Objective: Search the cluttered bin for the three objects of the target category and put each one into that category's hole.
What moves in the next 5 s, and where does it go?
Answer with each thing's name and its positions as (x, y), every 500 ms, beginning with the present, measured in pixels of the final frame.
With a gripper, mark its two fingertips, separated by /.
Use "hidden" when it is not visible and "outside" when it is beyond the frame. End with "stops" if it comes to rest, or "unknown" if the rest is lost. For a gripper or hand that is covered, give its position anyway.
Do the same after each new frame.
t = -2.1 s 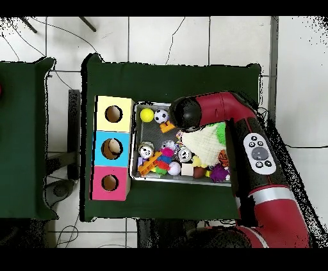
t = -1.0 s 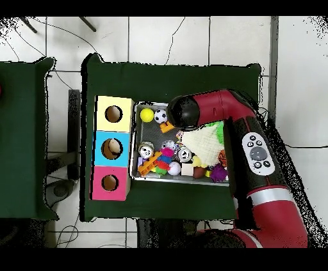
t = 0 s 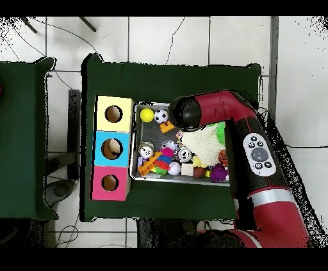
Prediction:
orange toy brick: (173, 123) (172, 124) (167, 127) (165, 128) stops
yellow ball: (147, 115) (147, 115) (147, 116) (147, 120) (147, 120) (146, 121) stops
gripper: (184, 114)/(193, 110) (184, 118)/(193, 114) (183, 120)/(192, 117) (183, 119)/(191, 116) (187, 115)/(190, 114) (186, 116)/(189, 115) (184, 115)/(187, 114) (182, 110)/(185, 109) (164, 102)/(168, 102) (136, 101)/(141, 101) (124, 108)/(128, 108)

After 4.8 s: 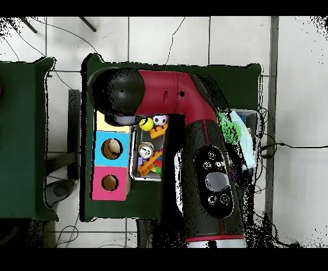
gripper: (126, 105)/(130, 105) (128, 111)/(132, 112) (134, 118)/(138, 118) (132, 124)/(136, 124) (118, 133)/(122, 133) (114, 143)/(117, 144) (119, 145)/(122, 146) (119, 144)/(121, 144) (115, 143)/(118, 144) (113, 143)/(116, 144) (110, 143)/(120, 147)

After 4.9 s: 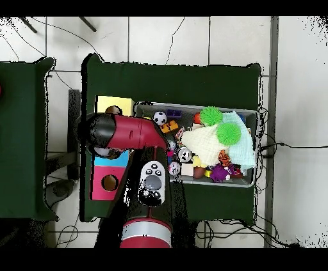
gripper: (110, 143)/(120, 146) (110, 144)/(120, 148) (108, 141)/(119, 145) (110, 140)/(122, 144) (140, 131)/(151, 135) (175, 124)/(185, 128) (184, 110)/(194, 114) (171, 105)/(181, 109) (163, 109)/(172, 112) (163, 111)/(173, 114) (166, 117)/(176, 121)

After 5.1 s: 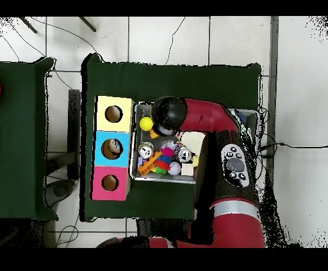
gripper: (166, 119)/(175, 122) (166, 129)/(175, 131) (165, 135)/(174, 137) (164, 140)/(173, 142) (164, 139)/(172, 141) (164, 138)/(172, 141) (163, 138)/(171, 140) (165, 140)/(165, 140) (161, 145)/(161, 145) (156, 144)/(164, 147) (155, 144)/(163, 147)

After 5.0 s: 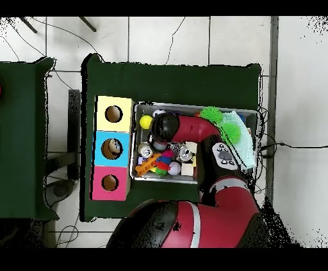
gripper: (155, 144)/(164, 147) (155, 144)/(163, 146) (160, 143)/(169, 145) (165, 145)/(174, 146) (169, 146)/(178, 148) (170, 146)/(179, 148) (173, 139)/(182, 142) (169, 138)/(178, 140) (160, 137)/(169, 140) (155, 137)/(164, 140) (153, 142)/(162, 144)

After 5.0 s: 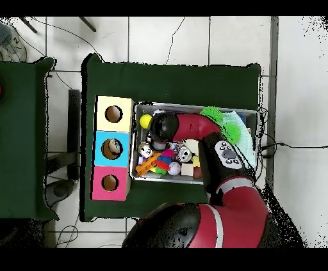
gripper: (153, 143)/(162, 145) (154, 144)/(163, 145) (156, 142)/(165, 144) (156, 140)/(166, 142) (161, 142)/(170, 143) (167, 144)/(167, 144) (167, 145)/(167, 145) (163, 144)/(172, 145) stops

